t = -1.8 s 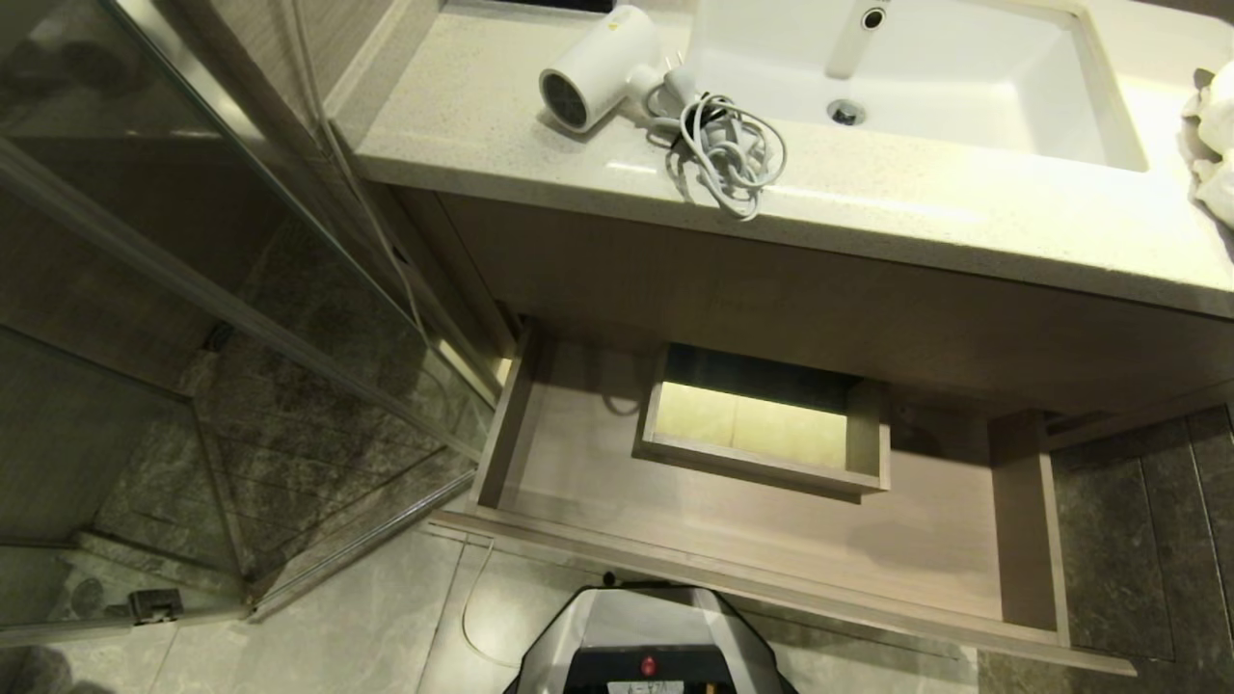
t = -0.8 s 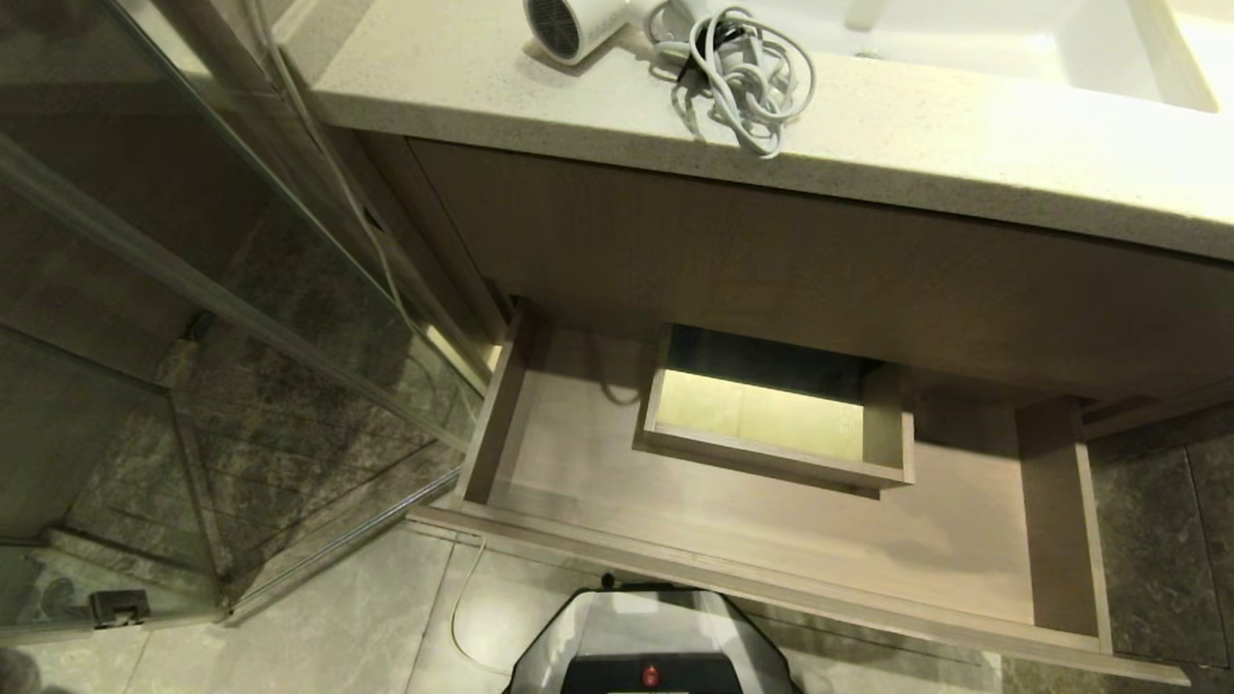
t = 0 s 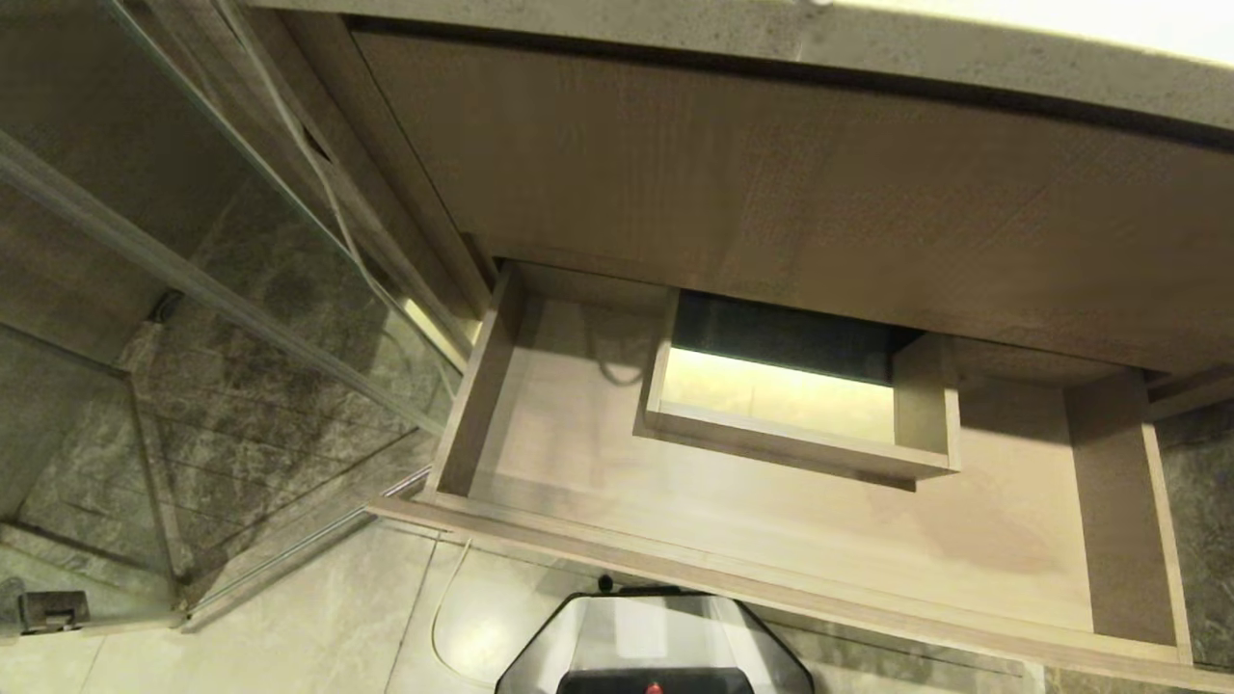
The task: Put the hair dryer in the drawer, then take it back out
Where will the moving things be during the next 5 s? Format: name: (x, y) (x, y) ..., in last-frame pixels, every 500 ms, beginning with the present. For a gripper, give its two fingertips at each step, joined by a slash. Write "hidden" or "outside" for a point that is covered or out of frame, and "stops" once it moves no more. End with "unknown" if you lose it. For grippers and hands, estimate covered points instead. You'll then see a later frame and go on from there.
wooden drawer: (800, 488) (815, 488) (825, 497) (835, 506) (839, 511) (752, 490) (604, 490) (598, 492) (592, 495) stops
robot's right gripper: outside outside outside outside outside outside outside outside (1169, 689)/(1172, 687) (1070, 607)/(1072, 605) (1022, 561)/(1024, 560)

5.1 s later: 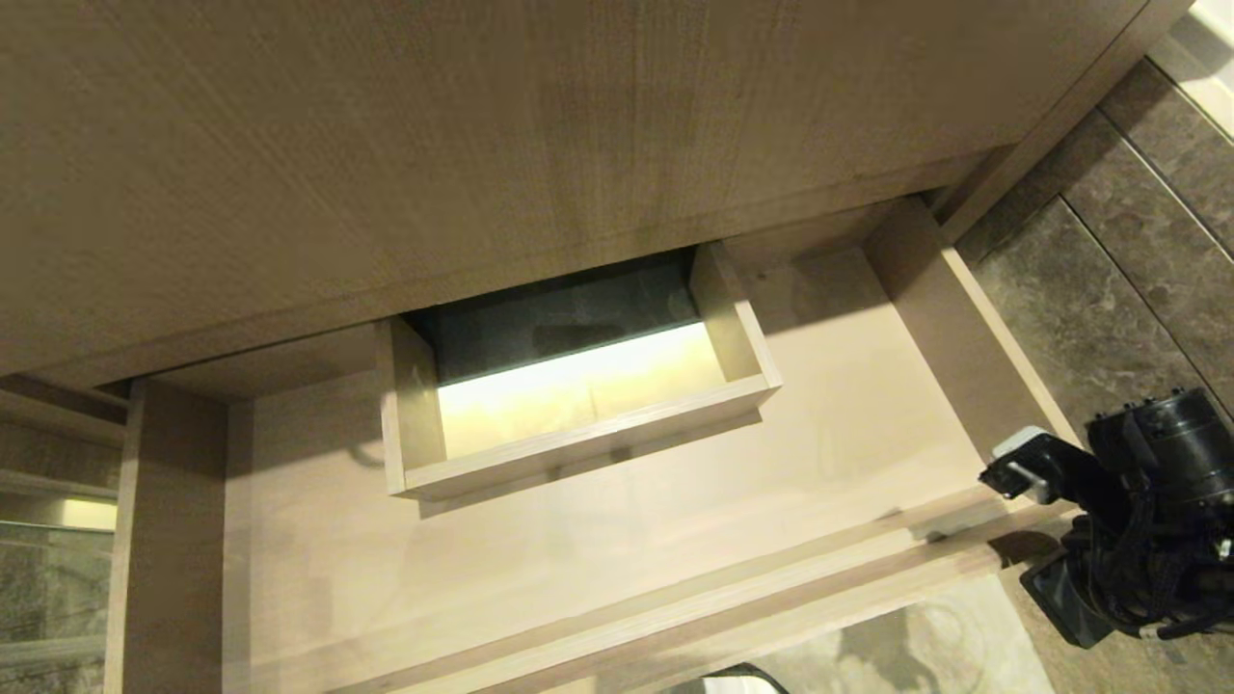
wooden drawer: (586, 492) (580, 451) (569, 389) (567, 373) (564, 359) (558, 332) (551, 306) (551, 301) stops
robot's right gripper: (1018, 556)/(1020, 554) (1005, 499)/(1007, 498) (1003, 394)/(1006, 393) (1006, 387)/(1009, 387) (980, 354)/(982, 354) (982, 256)/(985, 256) (1004, 276)/(1007, 275) (1062, 336)/(1065, 336) outside outside outside

